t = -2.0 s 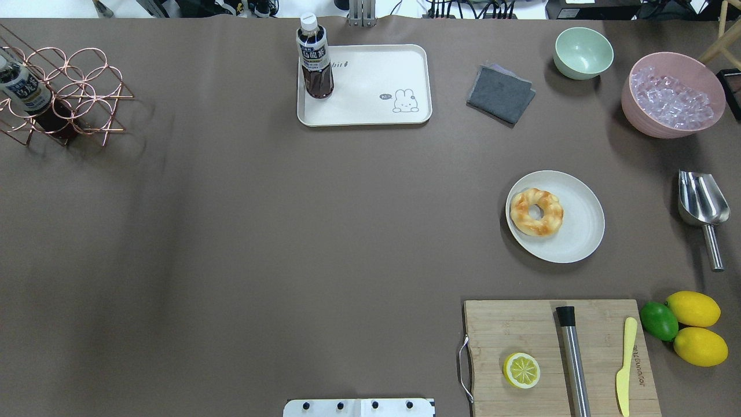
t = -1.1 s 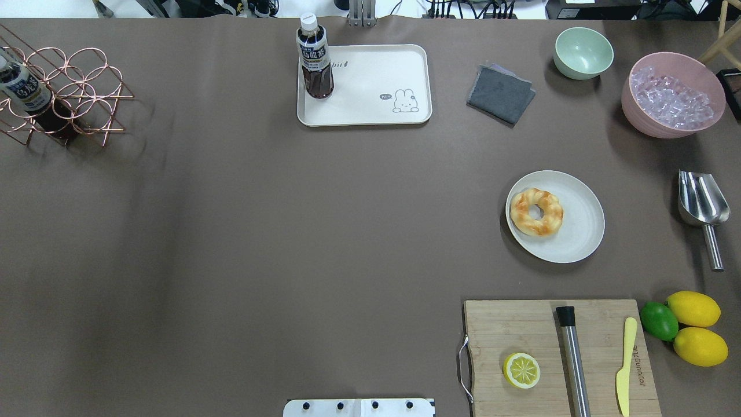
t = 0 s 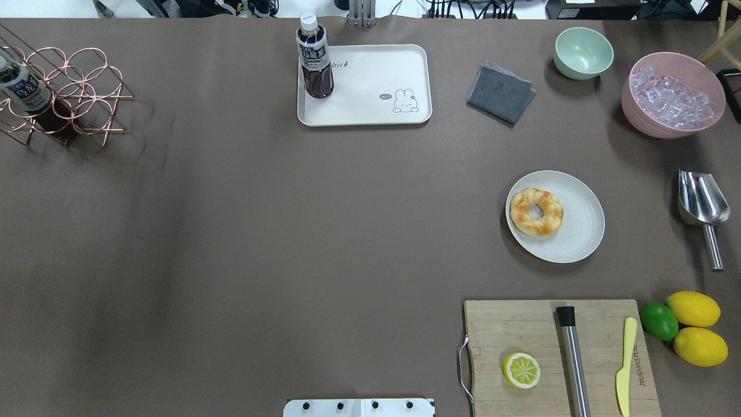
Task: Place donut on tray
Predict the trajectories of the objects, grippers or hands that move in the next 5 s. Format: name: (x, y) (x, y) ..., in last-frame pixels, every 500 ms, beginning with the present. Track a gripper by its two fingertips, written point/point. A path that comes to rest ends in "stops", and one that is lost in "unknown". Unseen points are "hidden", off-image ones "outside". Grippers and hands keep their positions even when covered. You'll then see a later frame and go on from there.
black robot gripper: outside outside outside outside outside outside (671, 173)/(672, 179) (633, 188)/(635, 194) (604, 199)/(605, 205) (589, 205)/(589, 210) (584, 210)/(584, 215)

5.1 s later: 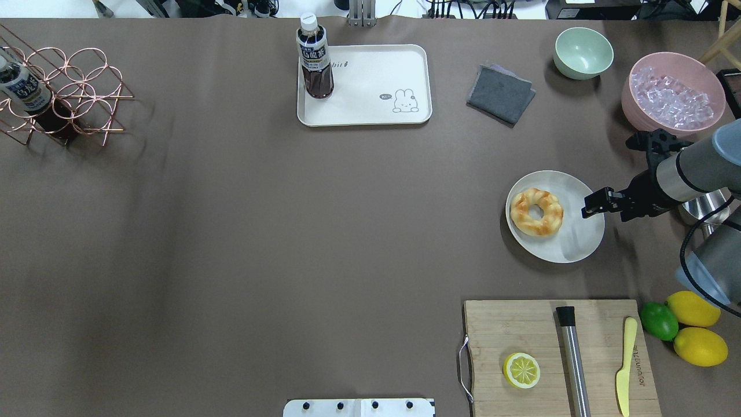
round white plate: (556, 217) (552, 217) (549, 216) (543, 210) (522, 183) (490, 155) (465, 130) (445, 106) (423, 84) (407, 73) (392, 70)
golden donut: (536, 212) (534, 212) (530, 211) (525, 205) (503, 178) (473, 150) (449, 125) (429, 102) (408, 80) (393, 70) (380, 66)
black robot gripper: (582, 211)/(584, 217) (590, 214)/(590, 218) (592, 215)/(591, 218) (587, 209)/(586, 212) (567, 185)/(565, 189) (535, 160)/(534, 163) (509, 138)/(509, 141) (488, 115)/(488, 119) (465, 94)/(465, 98) (448, 83)/(448, 86) (432, 79)/(432, 83)

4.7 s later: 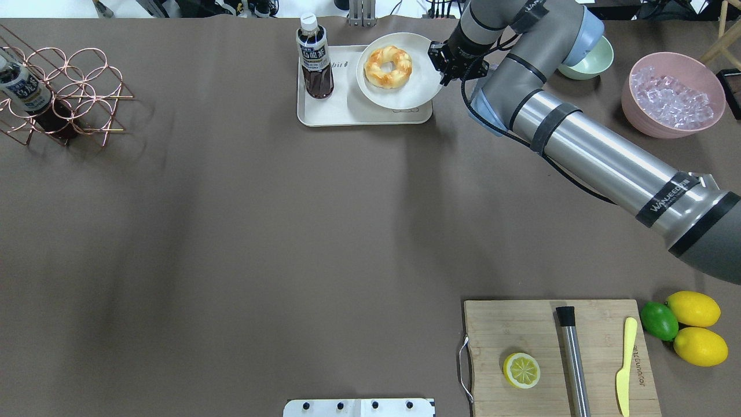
round white plate: (401, 71) (387, 69) (379, 66) (382, 74) stops
golden donut: (388, 67) (374, 65) (367, 61) (372, 69) stops
black robot gripper: (441, 80)/(441, 83) (426, 79)/(426, 83) (419, 76)/(419, 79) (410, 67)/(412, 72) (436, 67)/(440, 72) (474, 70)/(476, 75) (516, 77)/(518, 82) (581, 102)/(583, 107) (674, 144)/(676, 149) outside outside

